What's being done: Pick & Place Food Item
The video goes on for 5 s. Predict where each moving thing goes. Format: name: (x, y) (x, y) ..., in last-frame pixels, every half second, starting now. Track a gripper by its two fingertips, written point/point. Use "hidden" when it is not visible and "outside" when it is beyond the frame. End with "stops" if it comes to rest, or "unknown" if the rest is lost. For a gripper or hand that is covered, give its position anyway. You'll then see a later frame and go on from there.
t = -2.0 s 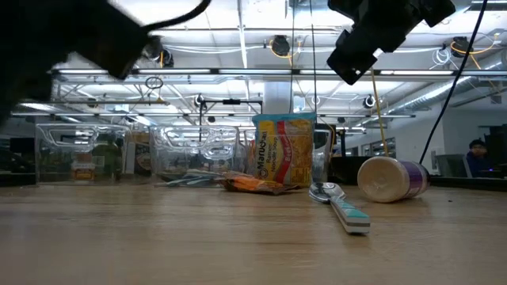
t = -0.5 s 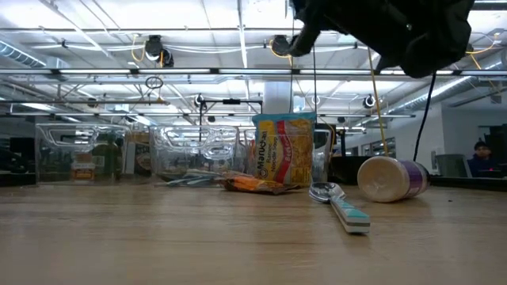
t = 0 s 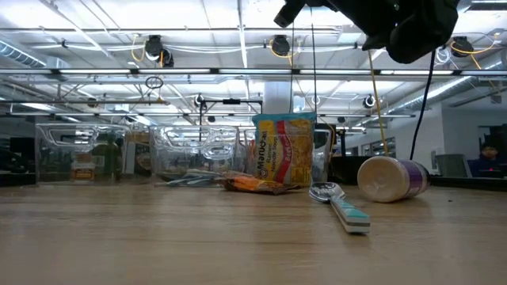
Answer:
purple metal spoon: hidden hidden hidden hidden hidden hidden hidden hidden (284, 9) (277, 4) (272, 4)
robot's left gripper: outside outside outside outside outside outside outside outside (277, 2)/outside (264, 14)/outside (256, 27)/(265, 1)
robot's right gripper: outside outside outside outside outside outside outside (328, 5)/(328, 5) (308, 36)/(308, 36) (299, 32)/(299, 32) (293, 24)/(293, 24)

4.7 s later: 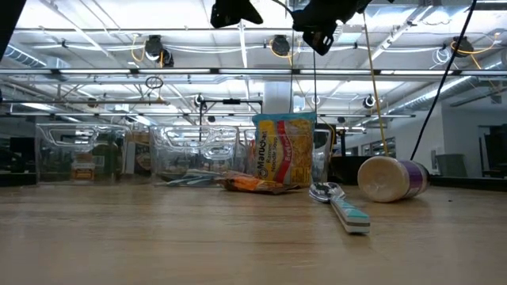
purple metal spoon: (274, 2) (271, 4) (269, 6) (261, 9) (245, 11) (220, 43) (210, 77) (208, 114) (210, 137) (213, 150) (217, 163)
robot's left gripper: (258, 22)/outside (257, 25)/(264, 4) (261, 16)/(261, 15) (255, 22)/(255, 22) (240, 23)/(240, 23) (203, 42)/(203, 42) (206, 96)/(206, 96) (214, 126)/(214, 126) (215, 140)/(215, 140) (218, 164)/(218, 164) (221, 164)/(222, 164)
robot's right gripper: (295, 25)/(295, 25) (293, 24)/(293, 24) (293, 24)/(293, 26) (292, 11)/(287, 28) (298, 21)/(296, 38) (303, 31)/(303, 46) (307, 45)/(308, 60) (316, 54)/(317, 71) (316, 56)/(317, 72) (316, 58)/(318, 74) (318, 62)/(319, 78)

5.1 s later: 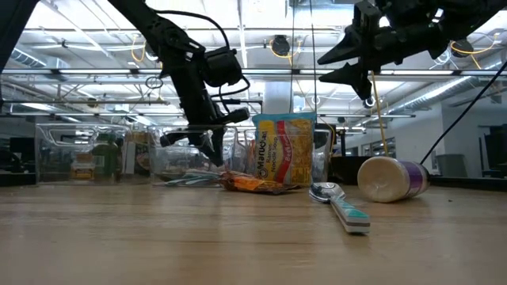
purple metal spoon: (218, 165) (216, 169) (214, 173) (212, 177) stops
robot's left gripper: (221, 163)/(223, 163) (224, 163)/(234, 158) (239, 124)/(249, 114) (224, 14)/outside outside outside outside outside outside outside outside
robot's right gripper: (318, 62)/(319, 78) (319, 64)/(320, 79) (318, 64)/(320, 79) (318, 64)/(320, 80) (316, 63)/(319, 80) (313, 66)/(317, 82) (307, 86)/(312, 102) (298, 66)/(301, 84) outside/(300, 9) outside (300, 24)/(286, 37)

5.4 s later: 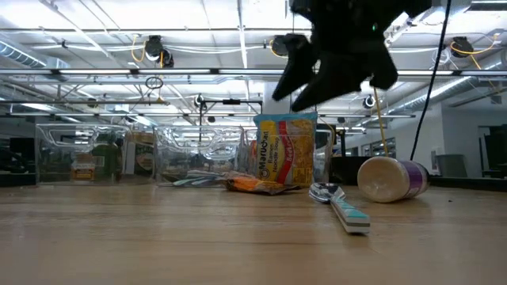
orange and brown food pouch: (261, 184) (261, 184) (261, 184) (261, 184) (261, 184) (261, 184) (261, 184) (261, 184) (261, 184) (259, 182) (262, 169)
jar with purple label: (393, 180) (384, 179) (375, 179) (366, 179) (391, 179) (409, 179) (401, 178) (410, 179) (415, 179) (411, 179) (418, 179)
robot's right gripper: (292, 108)/(276, 98) (302, 171)/(281, 154) (302, 189)/(285, 173) (305, 191)/(289, 176) (331, 185)/(315, 173) (312, 146)/(298, 135) (302, 174)/(285, 160) (303, 191)/(285, 177) (294, 194)/(283, 184) (288, 190)/(288, 190) (285, 158)/(285, 158)

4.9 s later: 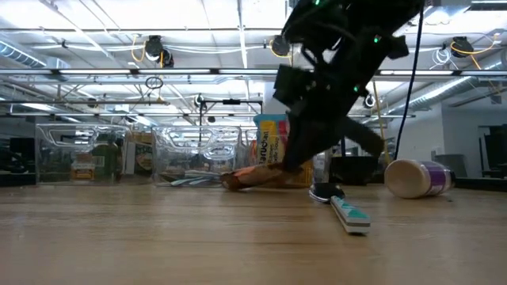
orange and brown food pouch: (260, 176) (269, 142) (253, 87) (248, 68) (246, 63) (246, 62) (249, 57) (244, 54) (242, 53) (244, 54) (231, 40)
robot's left gripper: outside outside outside outside (242, 16)/(248, 2) (244, 13)/outside (245, 22)/(249, 9) (244, 26)/(247, 14) (247, 15)/(247, 14) (249, 16)/(250, 16) (235, 9)/(235, 9)
robot's right gripper: (287, 169)/(287, 169) (287, 112)/(287, 112) (282, 64)/(282, 64) (266, 39)/(266, 39) (262, 31)/(262, 31) (260, 29)/(260, 29) (258, 22)/(258, 22) (259, 17)/(259, 17) (260, 15)/(260, 15) (260, 11)/(260, 20) (268, 2)/(267, 22)

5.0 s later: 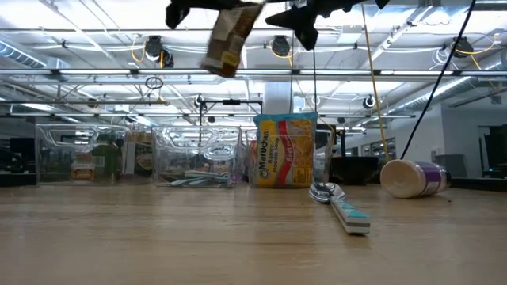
orange and brown food pouch: (231, 40) (193, 55) (155, 71) (124, 87) (116, 105) (108, 123) (105, 136) (106, 147) (108, 152) stops
robot's left gripper: (235, 9)/(235, 9) outside (139, 27)/(139, 27) (123, 59)/(123, 59) (115, 83)/(115, 83) (104, 99)/(104, 99) (101, 112)/(101, 112) (106, 121)/(106, 121) (107, 125)/(107, 125) (104, 130)/(112, 125) (112, 114)/(122, 108)
robot's right gripper: (268, 2)/(267, 22) (274, 11)/(275, 28) (278, 33)/(279, 49) (276, 37)/(277, 54) (277, 42)/(278, 58) (276, 44)/(278, 59) (276, 50)/(279, 63) (277, 55)/(280, 68) stops

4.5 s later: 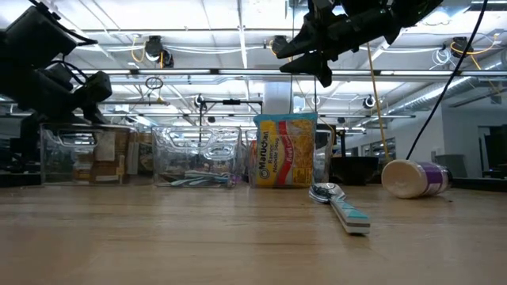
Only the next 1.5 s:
robot's left gripper: (104, 130)/(112, 125) (112, 114)/(122, 108) (128, 43)/(136, 33) outside

